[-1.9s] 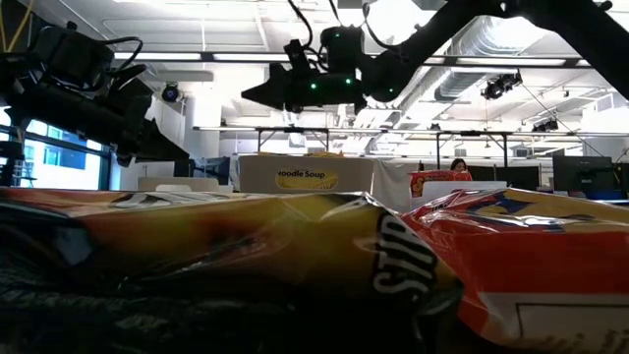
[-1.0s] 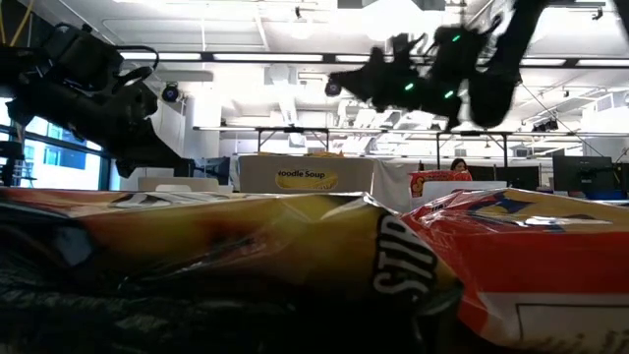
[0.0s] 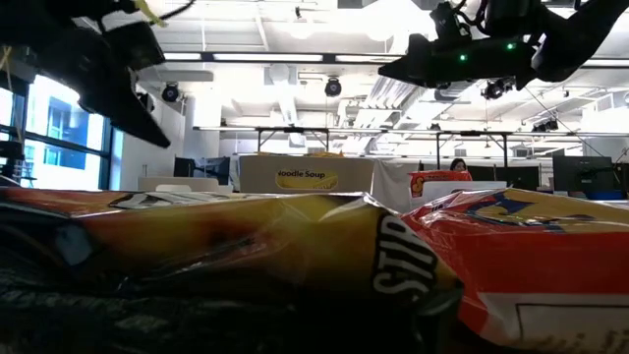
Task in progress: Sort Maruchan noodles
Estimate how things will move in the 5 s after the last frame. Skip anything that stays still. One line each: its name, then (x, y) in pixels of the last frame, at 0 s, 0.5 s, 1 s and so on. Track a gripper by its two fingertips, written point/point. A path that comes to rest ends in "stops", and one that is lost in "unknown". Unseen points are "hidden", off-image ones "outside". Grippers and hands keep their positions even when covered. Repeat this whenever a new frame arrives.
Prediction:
black and orange Fire Noodle packet: hidden hidden hidden (122, 197) hidden hidden hidden hidden hidden (128, 138) (144, 68)
robot's left gripper: (166, 147)/(160, 141) (139, 200)/(125, 206) (141, 208)/(131, 215) (125, 197)/(125, 197) (137, 127)/(137, 127) (154, 78)/(154, 78) (151, 134)/(146, 125) (148, 205)/(126, 207) (126, 211)/(118, 213) (129, 116)/(129, 116) (158, 19)/(158, 18)
robot's right gripper: (378, 71)/(382, 73) (378, 74)/(381, 75) (378, 74)/(381, 76) (378, 71)/(382, 73) (373, 77)/(378, 79) (333, 64)/(338, 73) (312, 66)/(317, 73) (314, 75)/(321, 79) (315, 76)/(321, 79) (306, 93)/(304, 94) (229, 99)/(233, 102)

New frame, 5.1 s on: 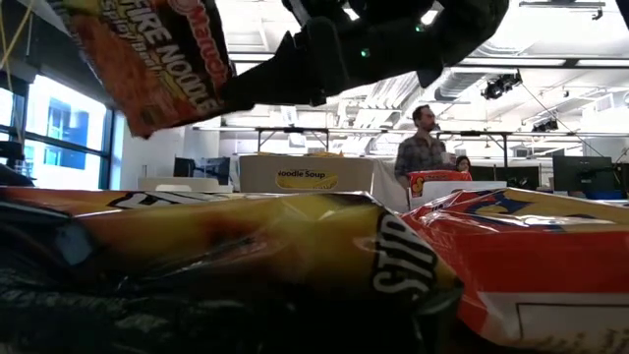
black and orange Fire Noodle packet: (147, 51) (168, 28) (179, 25) (204, 41) (216, 66) (195, 85) (186, 90) (178, 81) (176, 80) (182, 88) (168, 73)
robot's left gripper: (159, 6)/(159, 6) outside outside (168, 5)/outside outside (202, 37)/(188, 18) (212, 75)/(197, 70) (201, 68)/(191, 65) (204, 64)/(193, 55) (203, 80)/(190, 72) (196, 59)/(183, 49)
robot's right gripper: (220, 94)/(225, 97) (206, 42)/(212, 54) (206, 35)/(207, 40) (257, 52)/(258, 56) (237, 83)/(239, 85) (220, 94)/(222, 96) (215, 88)/(217, 90) (208, 80)/(210, 83) (209, 79)/(211, 82) (212, 84)/(214, 86) (202, 68)/(204, 71)

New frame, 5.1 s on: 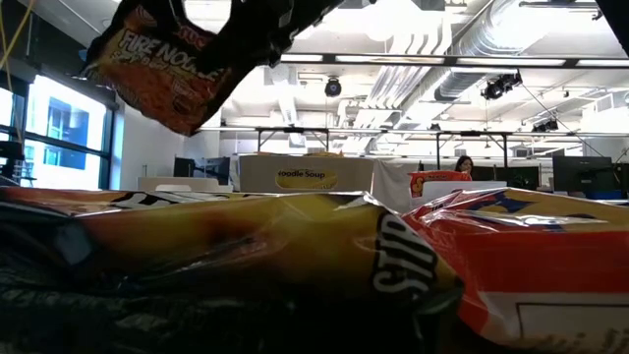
black and orange Fire Noodle packet: (163, 67) (166, 64) (172, 66) (189, 76) (204, 90) (216, 94) (232, 82) (248, 64) (257, 55) (266, 53) (273, 49)
robot's left gripper: (190, 47)/(176, 33) (175, 69)/(159, 62) (176, 67)/(170, 66) (189, 75)/(186, 72) (197, 100)/(196, 97) (206, 111)/(206, 108) (226, 91)/(226, 85) (244, 69)/(242, 61) (254, 61)/(251, 54) (261, 64)/(259, 56) (267, 56)/(265, 48)
robot's right gripper: (201, 66)/(203, 69) (199, 62)/(200, 64) (202, 65)/(206, 68) (266, 64)/(267, 69) (270, 108)/(273, 114) (297, 131)/(299, 132) (328, 113)/(330, 115) (295, 76)/(299, 99) (288, 58)/(288, 86) (287, 46)/(286, 75) (287, 46)/(286, 68)

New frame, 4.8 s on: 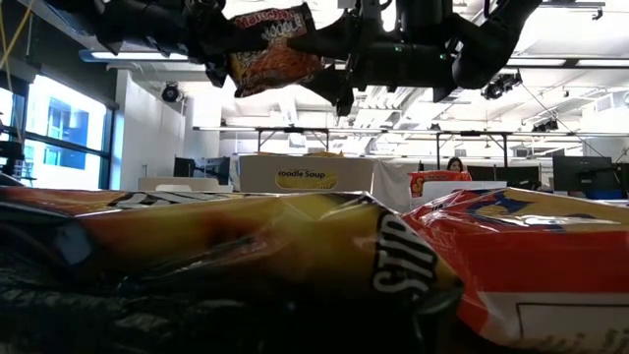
black and orange Fire Noodle packet: (273, 50) (273, 48) (272, 48) (270, 57) (264, 67) (250, 81) (233, 94) (212, 126) (198, 167) (198, 186) (199, 192)
robot's left gripper: (267, 56)/(266, 48) (267, 59)/(265, 45) (251, 58)/(247, 34) (263, 68)/(262, 41) (273, 67)/(271, 54) (261, 77)/(260, 74) (240, 85)/(239, 83) (211, 127)/(210, 127) (200, 158)/(200, 158) (199, 174)/(199, 175) (200, 179)/(199, 179)
robot's right gripper: (287, 45)/(286, 74) (287, 52)/(287, 64) (287, 54)/(287, 63) (287, 68)/(287, 76) (287, 69)/(287, 77) (286, 77)/(288, 85) (287, 85)/(291, 97) (289, 93)/(293, 100) (292, 103)/(292, 104) stops

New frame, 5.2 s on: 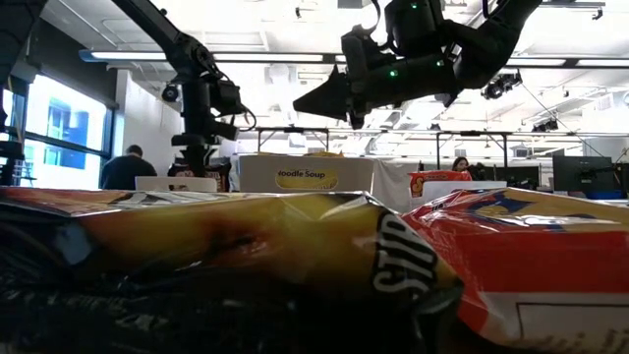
robot's left gripper: (201, 179)/(198, 180) (202, 176)/(199, 178) (202, 158)/(199, 163) (236, 112)/(237, 111) (256, 101)/(256, 101) (252, 102)/(252, 101) (254, 97)/(253, 96) stops
robot's right gripper: (292, 106)/(292, 106) (293, 107)/(293, 107) (293, 107)/(293, 107) (295, 89)/(295, 89) (303, 88)/(303, 88) (359, 102)/(359, 102) outside outside outside outside outside

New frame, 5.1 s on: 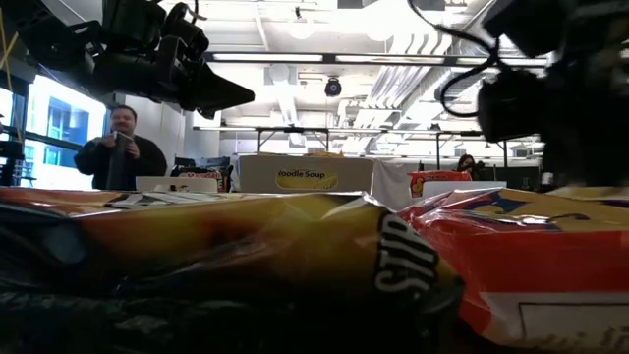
yellow Maruchan ramen packet: (590, 214) (541, 224) (502, 185) hidden hidden hidden hidden (432, 208) (422, 188) hidden hidden
white Noodle Soup box: (307, 185) (307, 185) (307, 185) (307, 185) (307, 185) (307, 185) (307, 185) (301, 185) (292, 185) stops
robot's left gripper: (254, 97)/(253, 96) (254, 97)/(253, 96) (253, 98)/(253, 96) (247, 94)/(244, 88) (246, 101)/(243, 94) (245, 106)/(243, 101) (246, 108)/(244, 103) (246, 108)/(245, 103) (246, 110)/(245, 100) (270, 97)/(264, 73) (256, 85)/(252, 72)
robot's right gripper: (586, 204)/(586, 204) (514, 208)/(514, 208) (466, 158)/(466, 158) (437, 123)/(437, 123) (437, 174)/(436, 189) (429, 213)/(431, 232) (432, 220)/(434, 234) (429, 208)/(429, 208) (425, 164)/(425, 164) (410, 115)/(410, 115) (418, 183)/(434, 200)

